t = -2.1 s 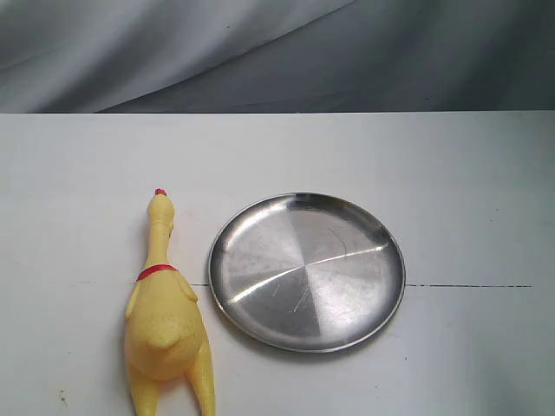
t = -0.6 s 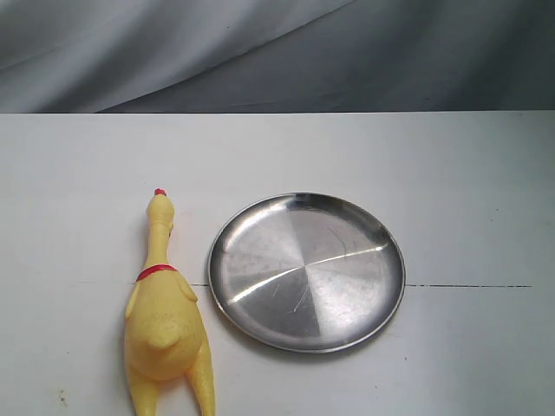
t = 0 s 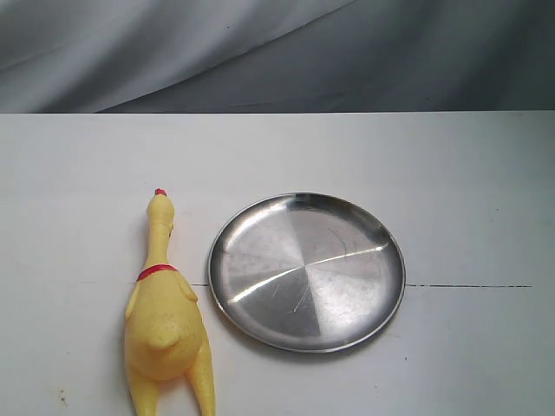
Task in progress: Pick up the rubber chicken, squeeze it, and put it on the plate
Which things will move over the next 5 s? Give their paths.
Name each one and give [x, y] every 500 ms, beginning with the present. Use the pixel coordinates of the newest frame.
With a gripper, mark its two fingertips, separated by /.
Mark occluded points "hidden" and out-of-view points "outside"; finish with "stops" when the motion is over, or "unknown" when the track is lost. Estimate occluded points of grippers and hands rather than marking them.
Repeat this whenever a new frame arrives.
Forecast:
robot's left gripper: outside outside [24, 207]/[24, 207] [32, 172]/[32, 172] [78, 296]/[80, 295] [118, 374]/[130, 369] [111, 406]/[164, 381] [132, 401]/[183, 385] outside outside outside
robot's right gripper: outside outside [519, 152]/[519, 152] [517, 151]/[517, 151] [515, 152]/[515, 152] [456, 196]/[456, 196] [425, 182]/[425, 182] stops

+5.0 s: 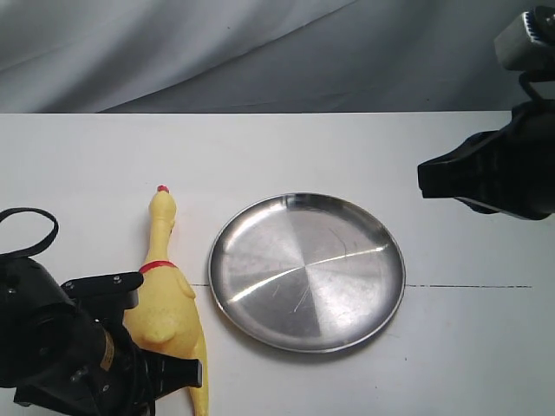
yellow rubber chicken: [161, 322] [135, 300] [129, 235] [161, 193] [192, 185] [246, 154] [264, 141] [273, 145] [282, 147] [284, 146] [258, 133]
robot's left gripper: outside [88, 408]/[96, 409] [54, 306]/[62, 306] [97, 270]/[103, 272] [147, 251]/[152, 252] [199, 219]/[203, 220] [220, 194]/[223, 196] [222, 210]/[225, 211] [234, 215]/[237, 217] [244, 202]/[247, 203] [224, 192]/[227, 193]
robot's right gripper: [424, 182]/[424, 182] [424, 182]/[424, 182] [425, 179]/[425, 179] [391, 229]/[391, 229] [328, 176]/[328, 176] [368, 123]/[368, 123] [346, 128]/[346, 128] [335, 106]/[358, 156] [292, 104]/[315, 171] [277, 96]/[295, 163] [266, 84]/[286, 153]

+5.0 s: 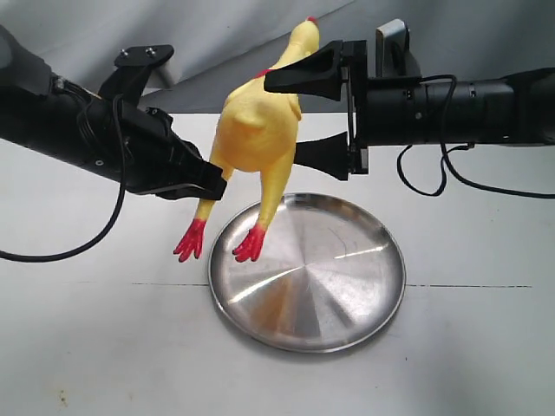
yellow rubber chicken: [258, 133] [274, 146] [280, 148] [286, 151] [292, 154] [291, 155] [291, 155] [290, 156] [290, 154] [284, 155] [286, 152]
robot's left gripper: [224, 192]/[227, 193] [237, 201]/[239, 202] [239, 205]/[241, 206] [257, 213]/[259, 214] stops
robot's right gripper: [266, 84]/[286, 153] [258, 88]/[279, 157] [262, 91]/[284, 155] [284, 80]/[301, 141] [287, 109]/[297, 138] [287, 109]/[297, 139] [280, 86]/[299, 162] [280, 103]/[298, 167] [285, 119]/[294, 151] [279, 87]/[297, 163] [285, 112]/[293, 144]

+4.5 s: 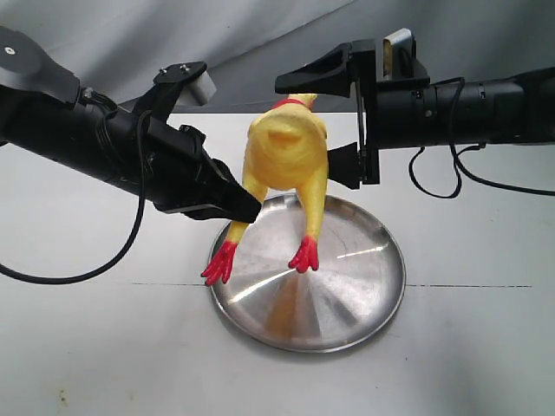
yellow rubber chicken: [284, 155] [286, 152] [287, 151] [286, 157] [279, 159] [260, 156] [264, 156] [282, 177] [315, 202] [310, 253] [308, 263]
robot's left gripper: [256, 212]/[258, 212] [255, 211]/[257, 212] [255, 211]/[257, 211] [255, 212]/[257, 213] [248, 202]/[250, 203] [224, 201]/[226, 201] [227, 202]/[229, 203] [243, 216]/[244, 217] [282, 249]/[283, 250] [280, 304]/[281, 305] [269, 312]/[288, 326]
robot's right gripper: [279, 87]/[297, 163] [285, 112]/[293, 144] [286, 115]/[292, 141] [279, 86]/[297, 162] [278, 105]/[300, 173] [296, 117]/[316, 174] [371, 120]/[377, 139] [432, 85]/[432, 85] [450, 156]/[450, 156] [451, 167]/[451, 167] [451, 166]/[451, 166]

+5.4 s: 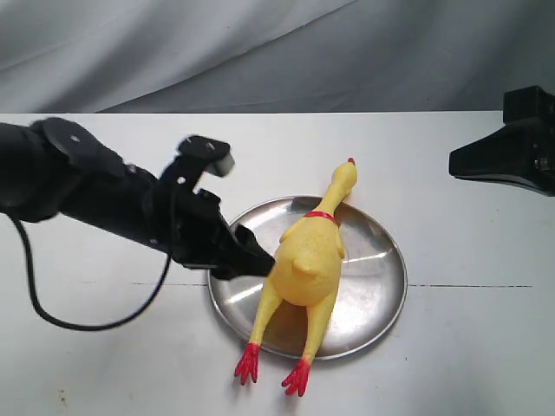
robot's left gripper: [244, 250]/[275, 267] [111, 87]/[111, 87] outside outside outside outside outside outside outside outside outside
robot's right gripper: [451, 166]/[451, 166] [480, 130]/[480, 130] outside outside stops

